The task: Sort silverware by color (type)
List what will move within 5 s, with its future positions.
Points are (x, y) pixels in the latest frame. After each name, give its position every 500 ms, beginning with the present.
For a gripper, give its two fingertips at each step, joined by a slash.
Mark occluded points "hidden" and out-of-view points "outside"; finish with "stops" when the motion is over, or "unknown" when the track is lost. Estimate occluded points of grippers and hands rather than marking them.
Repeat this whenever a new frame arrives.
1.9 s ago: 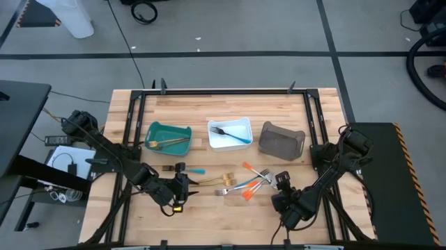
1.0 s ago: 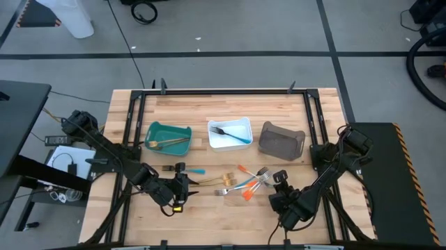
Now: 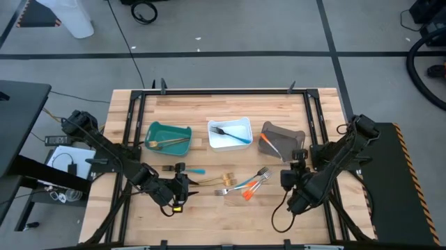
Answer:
orange-handled fork: (274, 148) (280, 142) (281, 139) (283, 139) (283, 141) (282, 142) stops
robot's right gripper: (292, 164)/(292, 164) (296, 158)/(296, 157) (297, 151)/(297, 151) (300, 151)/(300, 151) (301, 153)/(300, 151) (301, 154)/(298, 145) (296, 153)/(294, 145) (286, 159)/(285, 150) (271, 175)/(270, 165) (268, 180)/(266, 172) (267, 181)/(266, 175)

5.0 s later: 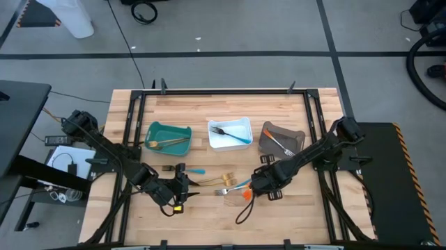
robot's right gripper: (267, 181)/(266, 175) (275, 178)/(275, 173) (273, 175)/(274, 170) (271, 173)/(273, 168) (269, 175)/(270, 170) (269, 179)/(271, 173) (271, 181)/(273, 176) (266, 185)/(267, 180) (260, 185)/(261, 179) (261, 183)/(261, 179) (263, 182)/(263, 182)

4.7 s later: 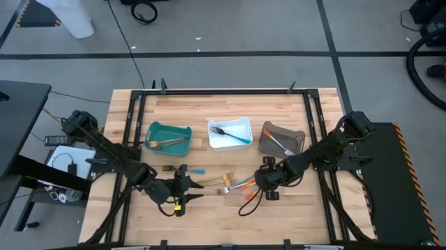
orange-handled fork: (259, 182) (261, 177) (263, 173) (270, 158) (277, 144) (280, 139) (279, 140) (279, 142) (277, 146) stops
robot's left gripper: (204, 188)/(204, 195) (205, 186)/(205, 193) (208, 182)/(208, 189) (208, 179)/(208, 186) (206, 172)/(206, 180) (201, 179)/(200, 186) stops
robot's right gripper: (262, 183)/(262, 180) (264, 183)/(264, 182) (266, 175)/(266, 174) (274, 152)/(275, 152) (284, 140)/(284, 139) (284, 141)/(285, 141) (283, 144)/(283, 143) (282, 147)/(282, 146) (280, 149)/(283, 146) (276, 147)/(279, 142) (266, 154)/(268, 149)

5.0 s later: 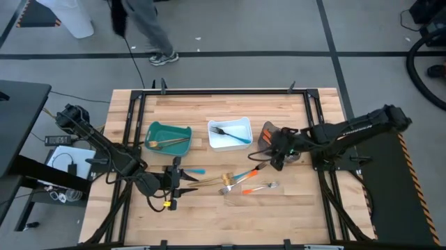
robot's right gripper: (266, 154)/(268, 149) (257, 164)/(258, 159) (253, 176)/(254, 170) (256, 186)/(257, 181) (253, 189)/(254, 184) (251, 188)/(252, 183) (250, 189)/(251, 183) (250, 189)/(251, 183) (250, 189)/(251, 183) (250, 189)/(251, 183) (245, 184)/(247, 179)

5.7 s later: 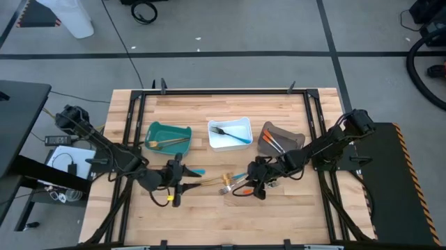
orange-handled fork: (261, 188) (261, 188) (261, 188) (261, 188) (261, 188) (262, 187) (268, 173) (274, 157) (280, 141) stops
robot's left gripper: (202, 177)/(202, 185) (199, 172)/(199, 179) (193, 178)/(193, 185) (193, 175)/(194, 182) (194, 176)/(195, 184) (195, 178)/(196, 185) (196, 178)/(197, 185) stops
robot's right gripper: (245, 185)/(246, 180) (245, 184)/(246, 178) (262, 188)/(261, 182) (265, 190)/(265, 184) (264, 189)/(264, 183) (265, 188)/(265, 187) (265, 180)/(265, 180) (273, 156)/(273, 156) (285, 145)/(286, 144) (286, 147)/(286, 147) (283, 148)/(283, 148)

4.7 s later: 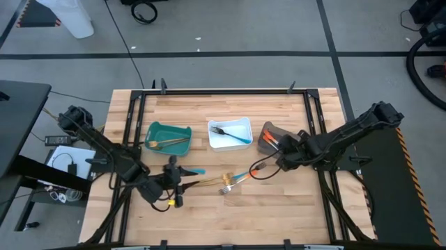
blue-handled black fork: (183, 169) (183, 169) (183, 169) (183, 169) (183, 170) (186, 169) (190, 168) (197, 165) (215, 151) (229, 136) (233, 128)
robot's left gripper: (198, 175)/(199, 182) (200, 180)/(200, 187) (187, 176)/(188, 182) (178, 168)/(179, 176) (174, 167)/(174, 176) (175, 166)/(174, 173) (176, 170)/(175, 171) (191, 167)/(191, 168) (209, 154)/(209, 155) (222, 138)/(222, 139) (227, 125)/(227, 126)
robot's right gripper: (284, 147)/(284, 147) (282, 150)/(284, 148) (274, 141)/(277, 138) (252, 162)/(253, 158) (239, 181)/(239, 176) (231, 188)/(232, 184) (231, 189)/(232, 185) (232, 189)/(233, 185) (234, 191)/(235, 187) (243, 193)/(244, 190) (248, 197)/(249, 194)

